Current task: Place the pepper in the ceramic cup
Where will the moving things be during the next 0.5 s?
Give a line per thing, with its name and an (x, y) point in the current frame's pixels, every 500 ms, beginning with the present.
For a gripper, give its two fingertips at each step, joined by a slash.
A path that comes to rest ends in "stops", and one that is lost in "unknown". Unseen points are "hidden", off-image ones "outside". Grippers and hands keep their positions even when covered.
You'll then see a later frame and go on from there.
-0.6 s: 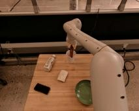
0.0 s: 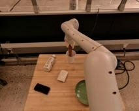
robot's right gripper: (72, 47)/(66, 47) (76, 49)/(65, 47)

